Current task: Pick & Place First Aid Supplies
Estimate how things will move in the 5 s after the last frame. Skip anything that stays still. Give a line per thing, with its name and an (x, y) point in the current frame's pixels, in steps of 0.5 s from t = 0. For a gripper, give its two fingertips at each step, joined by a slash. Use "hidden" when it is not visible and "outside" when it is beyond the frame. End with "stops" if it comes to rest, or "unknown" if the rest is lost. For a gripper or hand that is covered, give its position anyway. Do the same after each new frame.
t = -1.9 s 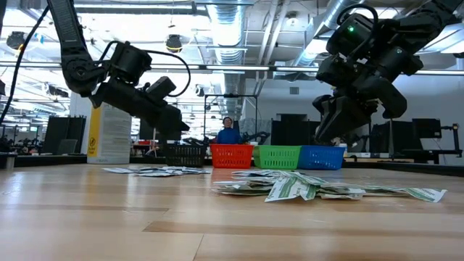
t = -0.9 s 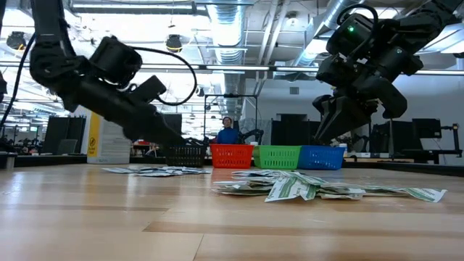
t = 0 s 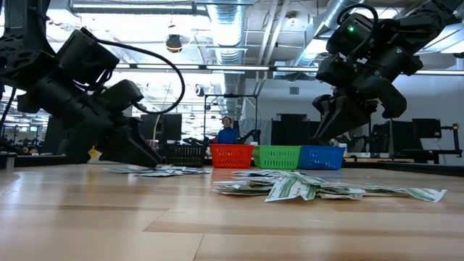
white wipe packet: (158, 168) (158, 168) (158, 168) (157, 169) (156, 169) (154, 170) (155, 169) (174, 160) (188, 146) (188, 133) (189, 130)
robot's left gripper: (159, 162)/(155, 166) (158, 163)/(154, 167) (160, 161)/(156, 165) (157, 165)/(152, 169) (156, 169)/(150, 173) (154, 172)/(150, 176) (155, 171)/(154, 172) (178, 153)/(177, 153) (202, 127)/(202, 127) (195, 125)/(195, 125) (195, 125)/(195, 125)

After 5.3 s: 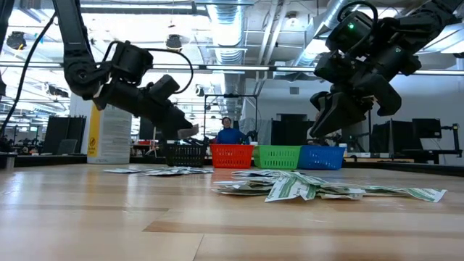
robot's left gripper: (191, 126)/(191, 126) (194, 123)/(195, 123) (194, 123)/(194, 123) (192, 128)/(193, 129) (197, 127)/(201, 127) (214, 120)/(215, 120) (172, 136)/(167, 135) (129, 146)/(123, 146) (132, 146)/(127, 147) (138, 144)/(136, 147) (135, 153)/(133, 156)

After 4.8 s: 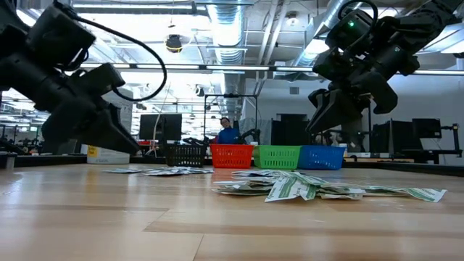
robot's left gripper: (138, 149)/(135, 152) (136, 154)/(135, 156) (123, 166)/(122, 168) (121, 168)/(119, 170) (119, 170)/(118, 171) (118, 171)/(118, 171) (121, 168)/(120, 169) (124, 166)/(121, 167) (123, 170)/(118, 173) (121, 179)/(117, 182) (120, 180)/(119, 181)

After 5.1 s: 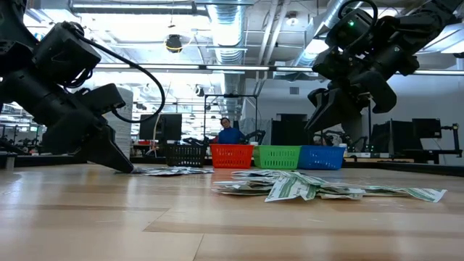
white wipe packet: (129, 171) (130, 171) (132, 170) (135, 169) (154, 122) (175, 82) (188, 111) (192, 122) hidden hidden hidden
robot's left gripper: (120, 180)/(119, 181) (122, 178)/(122, 178) (134, 170)/(133, 170) (134, 169)/(134, 170) (158, 98)/(158, 98) (178, 83)/(178, 82) (195, 111)/(196, 111) (192, 126)/(192, 126) (191, 127)/(193, 127) (195, 126)/(199, 126) (207, 123)/(209, 122)

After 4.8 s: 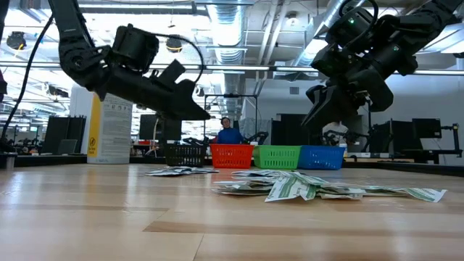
white wipe packet: (176, 169) (176, 169) (176, 169) (176, 169) (176, 169) (176, 169) (176, 169) (175, 169) (176, 169) (183, 161) (196, 137)
robot's left gripper: (206, 118)/(210, 117) (187, 144)/(185, 144) (181, 148)/(179, 150) (174, 159)/(171, 163) (169, 166)/(165, 171) (162, 173)/(160, 177) (160, 176)/(159, 177) (161, 175)/(161, 175) (164, 169)/(164, 170) (175, 155)/(175, 155) (190, 130)/(190, 130)

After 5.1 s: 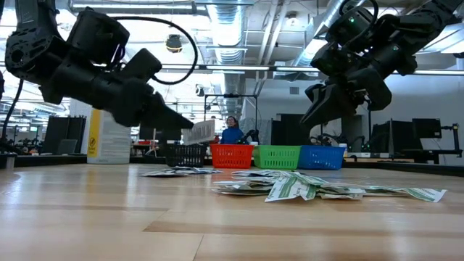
white wipe packet: (199, 132) (193, 120) (190, 119) (188, 124) (186, 130) hidden hidden hidden hidden hidden hidden
robot's left gripper: (192, 125)/(192, 125) (189, 112)/(189, 112) (186, 117)/(186, 117) (186, 121)/(186, 121) (184, 127)/(184, 127) (184, 123)/(185, 123) (182, 123)/(187, 122) (195, 124)/(198, 123) (188, 137)/(188, 135) (180, 148)/(179, 149) (178, 150)/(178, 152)
robot's right gripper: (304, 125)/(301, 125) (303, 124)/(300, 124) (303, 124)/(300, 124) (303, 124)/(300, 124) (300, 122)/(297, 121) (300, 121)/(297, 121) (298, 123)/(295, 122) (289, 150)/(287, 149) stops

